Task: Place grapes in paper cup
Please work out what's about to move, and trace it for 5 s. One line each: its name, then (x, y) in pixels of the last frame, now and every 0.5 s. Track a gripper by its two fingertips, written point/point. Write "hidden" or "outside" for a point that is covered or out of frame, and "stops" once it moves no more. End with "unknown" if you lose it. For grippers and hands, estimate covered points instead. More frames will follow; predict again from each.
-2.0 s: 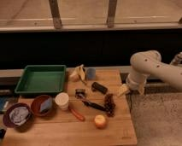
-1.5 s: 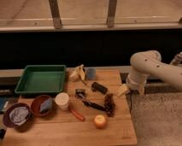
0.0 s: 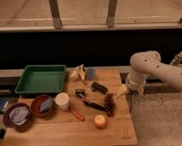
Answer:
bunch of dark grapes: (109, 105) (109, 105) (109, 105) (109, 105) (109, 105) (110, 105) (110, 104) (114, 98) (113, 91) (101, 85) (90, 87)
robot's right gripper: (118, 97)/(137, 94) (109, 102)/(126, 97) (102, 105)/(117, 100) (97, 106)/(111, 102) (99, 107)/(113, 102) (105, 106)/(111, 104) (109, 103)/(110, 102) (113, 95)/(114, 95) (111, 87)/(112, 86) (99, 80)/(100, 80) (80, 85)/(80, 84)

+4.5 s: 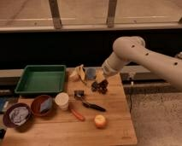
bunch of dark grapes: (101, 85) (90, 87) (81, 89) (80, 89) (67, 88) (58, 89) (60, 94) (61, 99) (61, 100) (64, 97) (66, 98)
white paper cup: (62, 101) (62, 101) (62, 101) (62, 101) (62, 101) (62, 101) (62, 101) (62, 101) (61, 103) (61, 104) (60, 105)
robot's right gripper: (99, 80)/(100, 80) (80, 85)/(80, 84) (79, 85)/(80, 84) (77, 85)/(78, 84) (61, 83)/(62, 82) (52, 87)/(52, 86) (56, 91)/(57, 90) (56, 97)/(57, 96) (57, 98)/(57, 97) (60, 95)/(60, 94) (62, 97)/(63, 96)

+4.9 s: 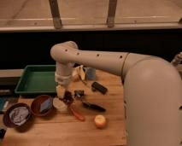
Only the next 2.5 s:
bunch of dark grapes: (66, 97) (65, 102) (62, 103) (59, 103) stops
robot's right gripper: (62, 96)/(62, 95) (61, 101)/(62, 100) (58, 102)/(59, 101) (54, 105)/(56, 101) (55, 106)/(61, 94) (55, 105)/(62, 90)

